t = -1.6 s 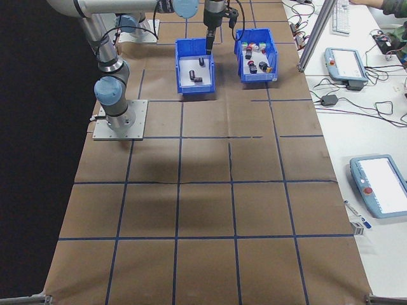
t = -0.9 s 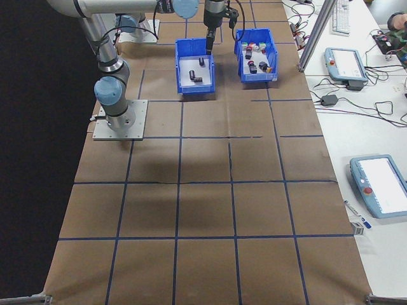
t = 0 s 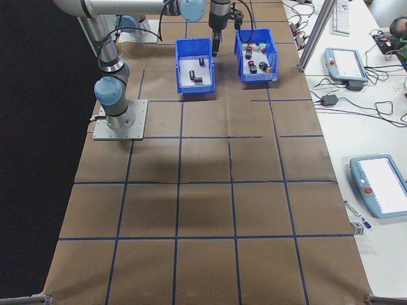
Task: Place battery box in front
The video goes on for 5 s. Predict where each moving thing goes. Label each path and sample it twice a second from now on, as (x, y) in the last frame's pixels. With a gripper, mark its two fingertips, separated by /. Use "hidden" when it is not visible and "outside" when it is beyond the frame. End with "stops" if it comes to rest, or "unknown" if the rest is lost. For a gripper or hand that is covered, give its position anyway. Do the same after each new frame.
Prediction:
blue bin with dark batteries: (195, 66) (195, 66) (195, 66) (195, 66) (195, 66) (195, 66) (196, 65) (197, 64) (195, 59) (193, 55) (194, 49)
right gripper: (214, 51)/(215, 57) (218, 48)/(226, 53) (222, 44)/(237, 49) (224, 41)/(242, 44) (226, 37)/(244, 39) (228, 34)/(246, 33) (229, 38)/(246, 37) (230, 45)/(247, 43) (233, 45)/(245, 44) (236, 45)/(243, 45) (242, 49)/(246, 49)
left gripper: outside outside (169, 34)/(186, 37) (169, 41)/(186, 43) (171, 52)/(185, 53) (172, 62)/(185, 62) (174, 62)/(183, 62) (176, 60)/(180, 60) (175, 55)/(179, 55) (173, 50)/(177, 50) (174, 43)/(178, 43)

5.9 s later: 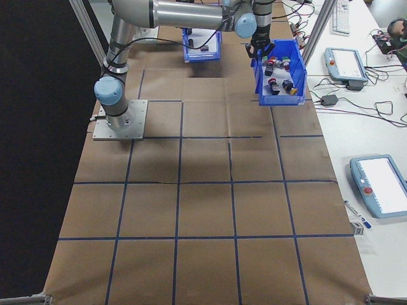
blue bin with dark batteries: (202, 36) (216, 37) (230, 38) (242, 41) (243, 50) (245, 58) stops
blue bin with colored push buttons: (279, 72) (265, 81) (251, 90) (238, 98) (237, 102) (235, 105) (221, 103) (211, 91) (201, 80) (198, 72) (196, 68)
right gripper: (257, 60)/(261, 60) (242, 68)/(246, 68) (227, 76)/(231, 76) (214, 83)/(218, 83) (213, 87)/(217, 87) (211, 90)/(215, 90) (198, 88)/(202, 88) (187, 77)/(191, 77) (178, 67)/(182, 67) (176, 60)/(179, 60) (174, 56)/(178, 56)
left gripper: (182, 29)/(187, 29) (196, 31)/(200, 31) (209, 33)/(213, 33) (221, 36)/(225, 36) (223, 44)/(228, 44) (226, 51)/(231, 51) (223, 46)/(236, 45) (213, 26)/(229, 26) (205, 10)/(222, 10) outside outside

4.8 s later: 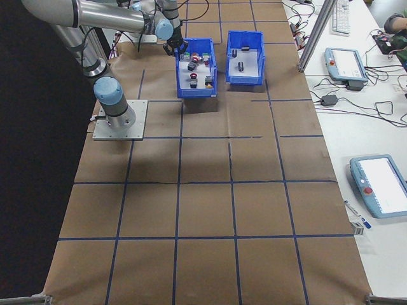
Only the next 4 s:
right gripper: (174, 56)/(178, 56) (174, 57)/(178, 57) (174, 57)/(179, 57) (173, 55)/(183, 55) (177, 53)/(189, 54) (186, 51)/(199, 55) (194, 51)/(205, 58) (202, 57)/(203, 64) (207, 58)/(207, 65)

